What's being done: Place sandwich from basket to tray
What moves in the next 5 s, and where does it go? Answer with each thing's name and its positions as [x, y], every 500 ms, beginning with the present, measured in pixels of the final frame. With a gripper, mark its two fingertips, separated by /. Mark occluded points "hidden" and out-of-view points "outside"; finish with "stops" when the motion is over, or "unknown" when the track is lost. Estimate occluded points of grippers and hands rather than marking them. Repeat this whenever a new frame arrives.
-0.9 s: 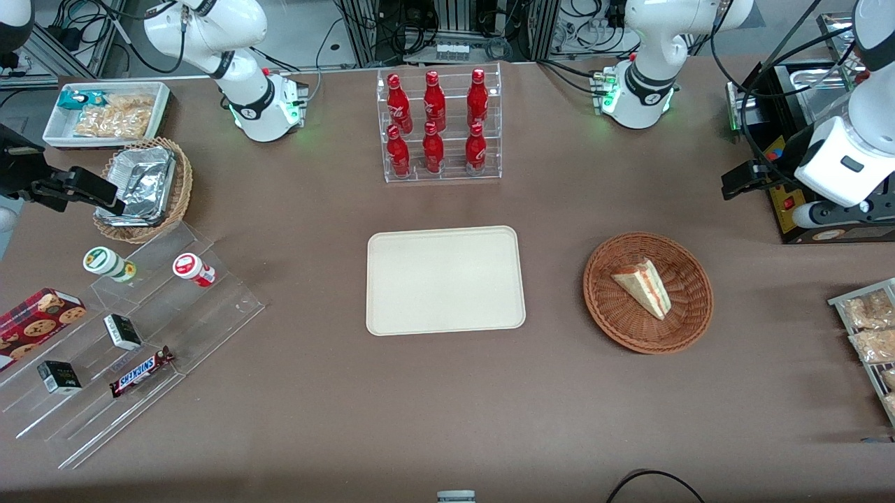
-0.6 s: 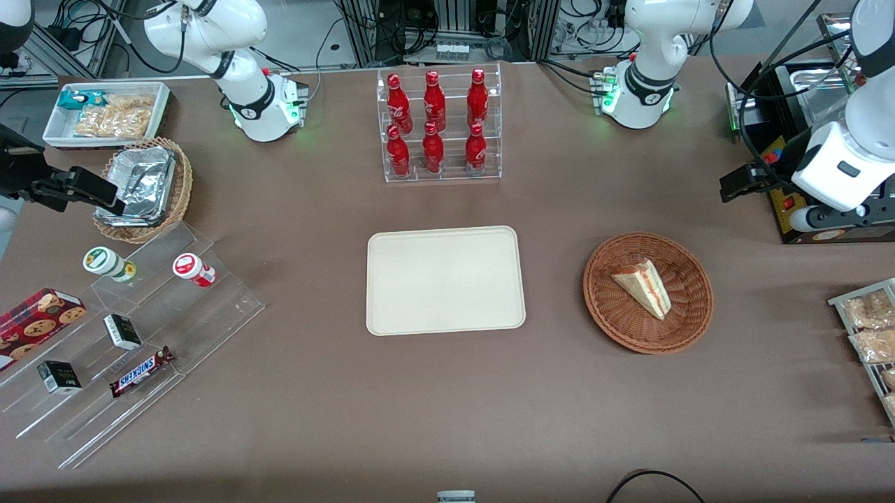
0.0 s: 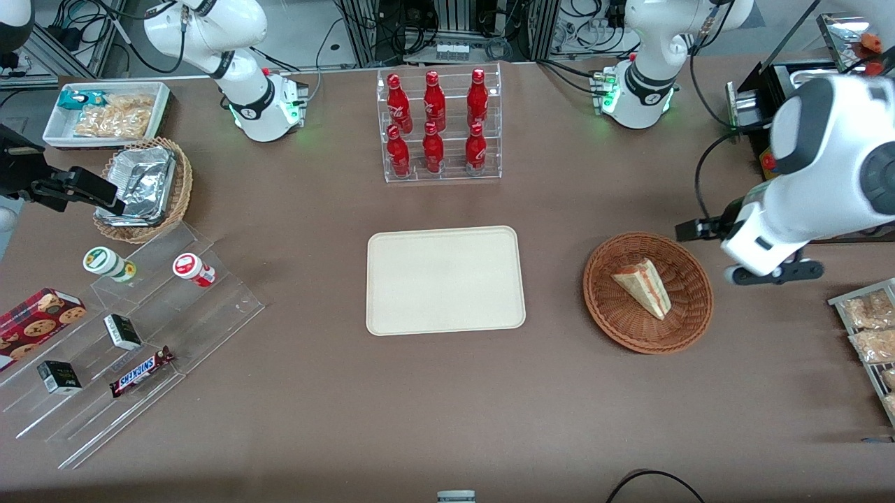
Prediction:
triangular sandwich: [643, 288] [643, 288] [643, 288] [643, 288] [643, 288] [643, 288] [632, 278] [571, 280] [505, 287] [469, 289] [455, 287]
gripper: [683, 236]/[733, 231] [653, 271]/[695, 266] [638, 282]/[668, 260] [637, 283]/[660, 255] [630, 288]/[652, 260] [637, 283]/[646, 272] [634, 267]/[639, 261] [561, 254]/[567, 251] [497, 267]/[502, 265] [467, 266]/[473, 265] [451, 269]/[457, 268]

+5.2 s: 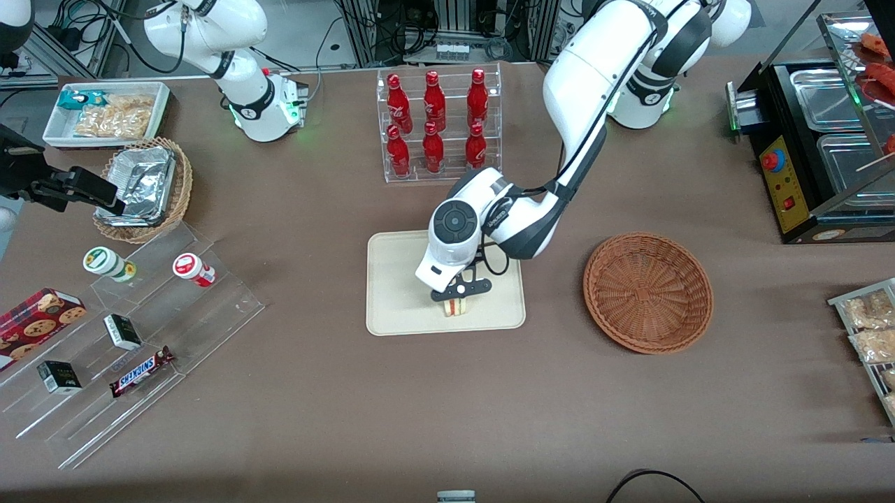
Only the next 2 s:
gripper: [450, 270]/[457, 269] [431, 271]/[463, 265] [441, 250]/[483, 242] [486, 259]/[529, 247] [569, 263]/[615, 254]

